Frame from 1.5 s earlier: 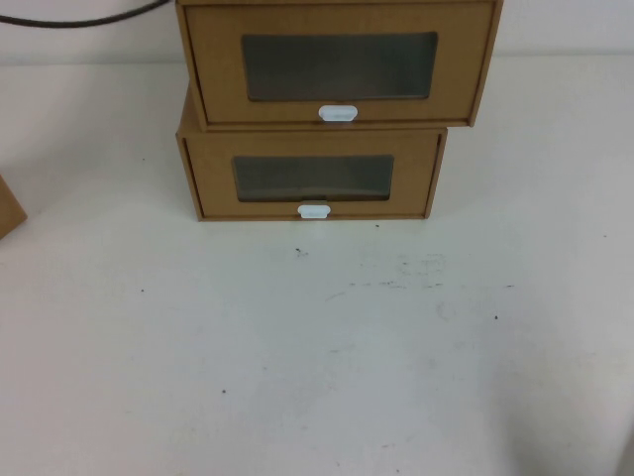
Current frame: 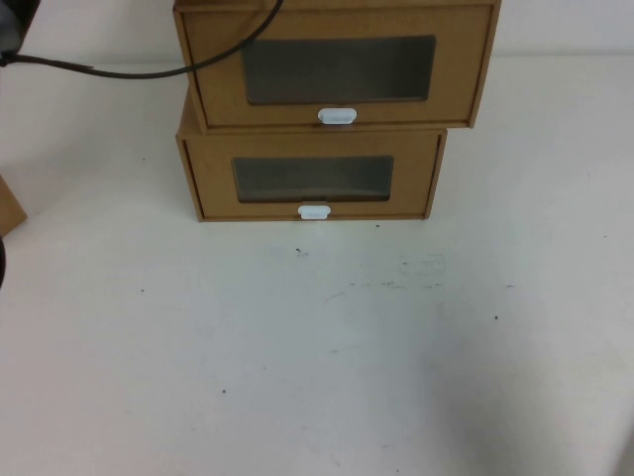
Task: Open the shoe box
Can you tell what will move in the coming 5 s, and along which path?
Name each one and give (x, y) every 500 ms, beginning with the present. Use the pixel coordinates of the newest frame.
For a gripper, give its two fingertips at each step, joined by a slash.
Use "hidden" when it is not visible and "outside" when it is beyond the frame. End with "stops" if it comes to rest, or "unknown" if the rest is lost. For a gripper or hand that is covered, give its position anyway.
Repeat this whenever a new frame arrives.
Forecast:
right gripper: outside (499, 235)/(494, 247) outside outside outside outside (421, 183)/(413, 193) (384, 155)/(377, 166) (342, 124)/(345, 144) (327, 115)/(336, 141) (327, 115)/(333, 137)

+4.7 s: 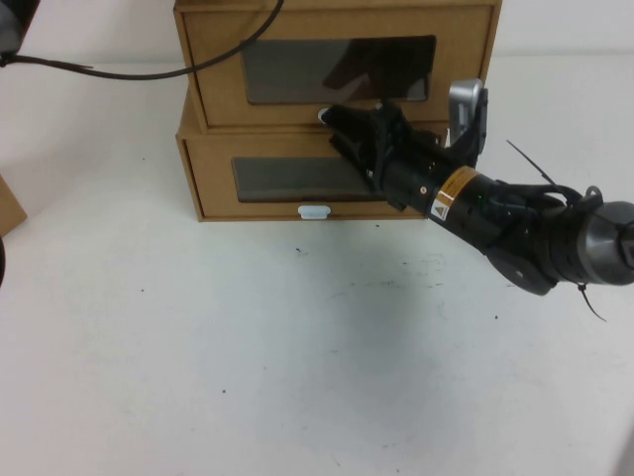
brown cardboard shoe box with window: (338, 64) (338, 64) (337, 63) (334, 64) (328, 69) (336, 73) (355, 71) (364, 71) (361, 74) (366, 82) (376, 94)
right gripper: (325, 115)/(333, 141) (328, 115)/(333, 134) (330, 115)/(332, 128) (327, 120)/(325, 127) (320, 136)/(318, 143) (330, 142)/(328, 149) (355, 138)/(353, 145) (363, 140)/(361, 147) (359, 145)/(357, 152) (365, 162)/(363, 170) (377, 189)/(375, 198)

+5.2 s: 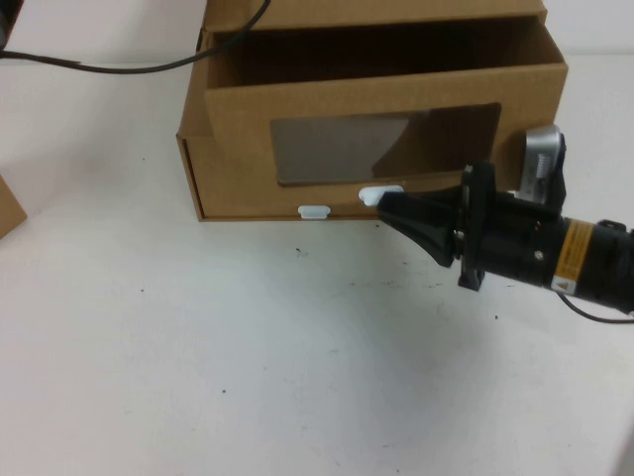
brown cardboard shoe box with window: (379, 99) (391, 110) (397, 116) (376, 126) (367, 130) (370, 129) (366, 128) (360, 126) (353, 124) stops
right gripper: (381, 199)/(379, 209) (392, 223)/(390, 233) (396, 234)/(394, 245) (388, 251)/(386, 262) (385, 259)/(383, 271) (390, 262)/(387, 275) (395, 274)/(393, 287) (400, 292)/(398, 305) (404, 310)/(404, 323) (438, 294)/(438, 306) (480, 227)/(479, 237)

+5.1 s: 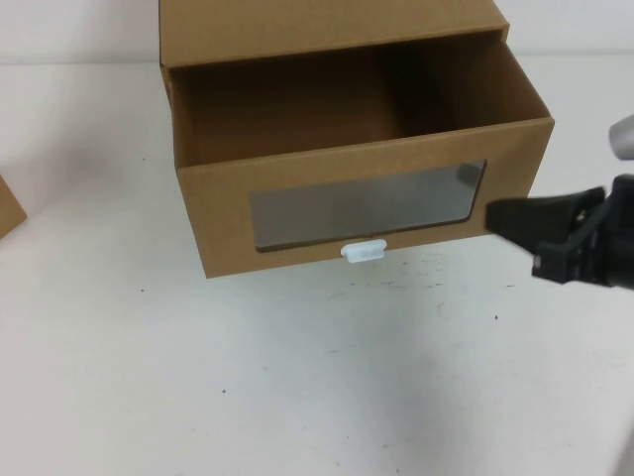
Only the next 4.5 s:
brown cardboard shoe box with window: (353, 123) (353, 123) (350, 120) (304, 113) (301, 110) (302, 109) (304, 109) (312, 108) stops
right gripper: (488, 211)/(487, 221) (538, 170)/(537, 179) (459, 237)/(458, 249) (433, 250)/(433, 262) (432, 230)/(432, 243) (414, 243)/(414, 256) (355, 278)/(357, 291) (337, 293)/(339, 306) (338, 291)/(340, 304) (339, 297)/(341, 310)

